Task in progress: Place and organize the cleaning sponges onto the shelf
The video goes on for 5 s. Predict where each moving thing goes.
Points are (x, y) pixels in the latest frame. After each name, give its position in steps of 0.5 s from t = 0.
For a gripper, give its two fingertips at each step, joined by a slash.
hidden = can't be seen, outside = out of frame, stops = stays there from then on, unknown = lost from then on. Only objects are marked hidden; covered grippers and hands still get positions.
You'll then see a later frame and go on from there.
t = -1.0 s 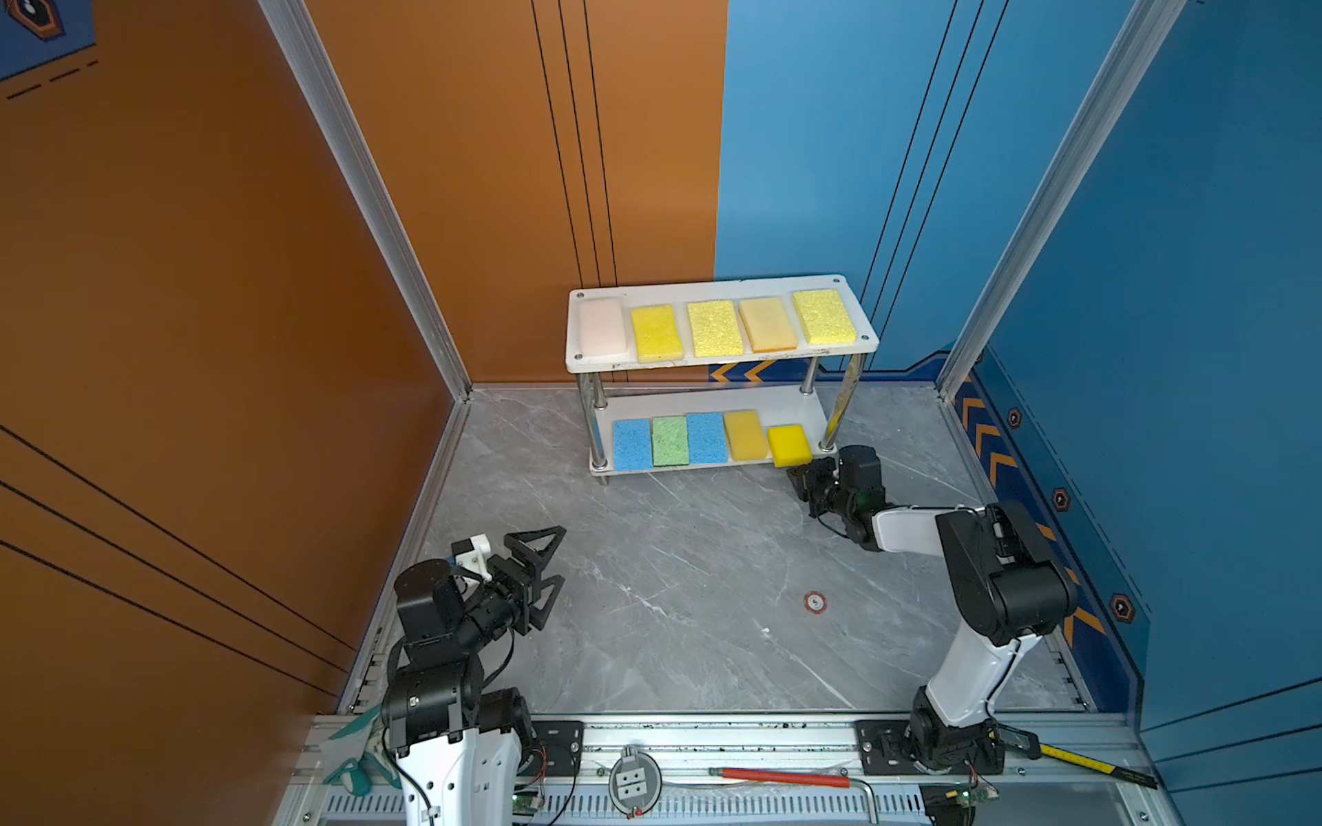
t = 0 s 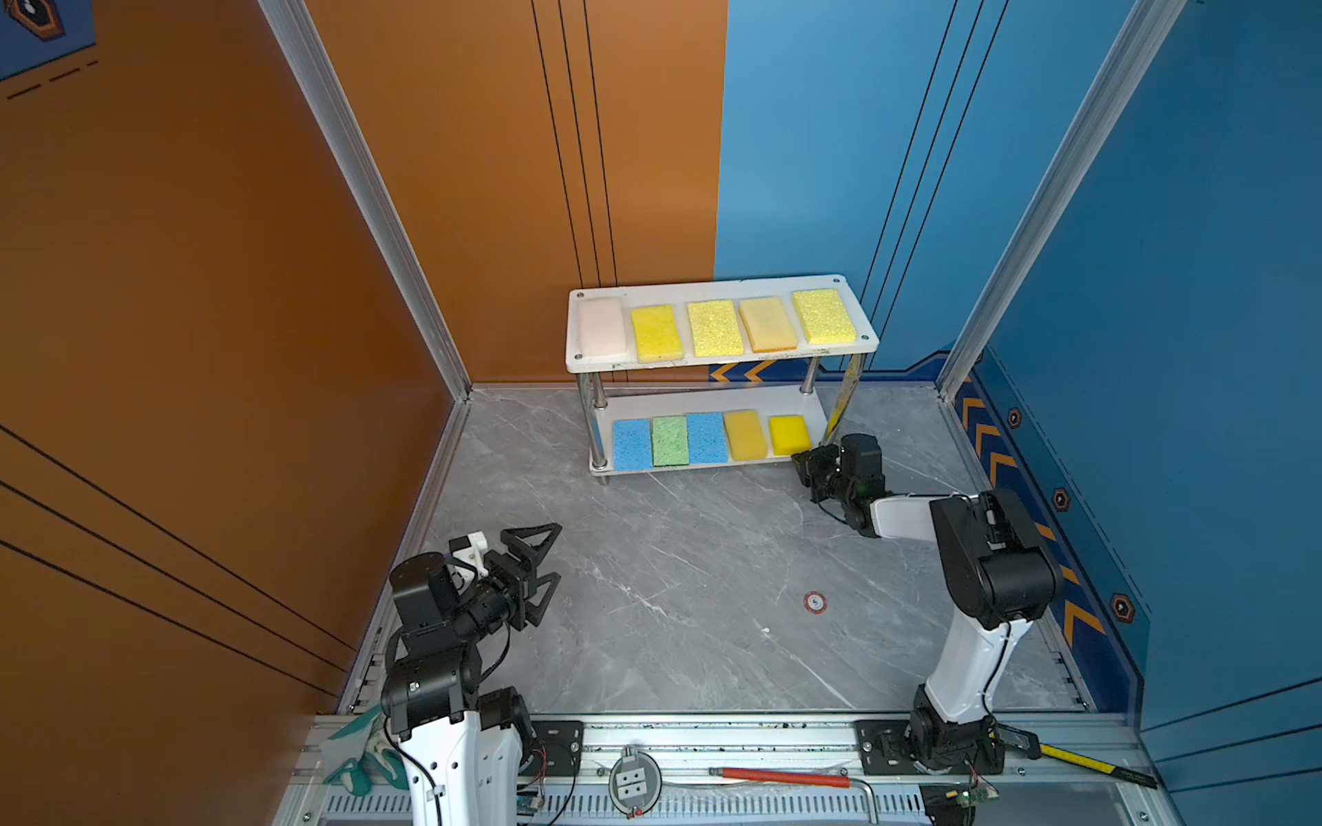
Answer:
robot's left gripper: (558, 573)/(559, 527) (559, 574)/(560, 527) (558, 573)/(559, 527) (559, 573)/(560, 528) (559, 575)/(561, 530) (558, 582)/(561, 536) (538, 585)/(547, 537) (502, 577)/(525, 528) (480, 544)/(522, 507) (474, 516)/(524, 490) (478, 512)/(530, 493)
robot's right gripper: (794, 456)/(795, 457) (801, 461)/(801, 461) (846, 462)/(846, 463) (887, 489)/(888, 490) (908, 488)/(914, 497) (909, 478)/(933, 506) (902, 466)/(947, 498) (879, 474)/(929, 491) (875, 470)/(926, 481) (871, 463)/(920, 473) (867, 481)/(914, 490)

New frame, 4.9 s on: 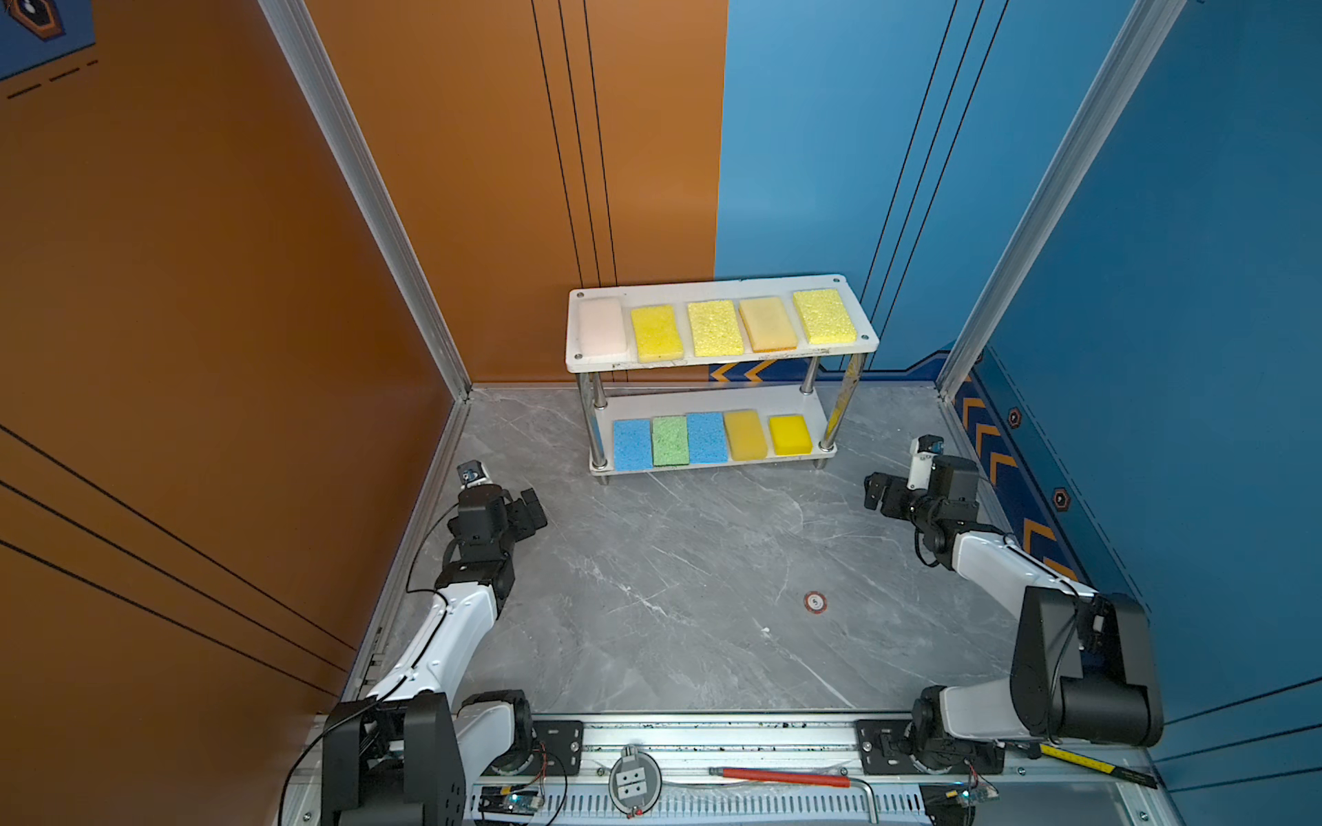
robot's left gripper: (477, 513)/(529, 493) (484, 509)/(535, 493) (505, 494)/(555, 486) (514, 493)/(563, 489) stops
robot's right gripper: (867, 481)/(914, 490) (865, 479)/(911, 487) (863, 478)/(908, 486) (862, 477)/(907, 484) (853, 486)/(898, 491) (854, 494)/(900, 497) (858, 497)/(905, 499) (859, 500)/(906, 503) (854, 493)/(900, 495) stops

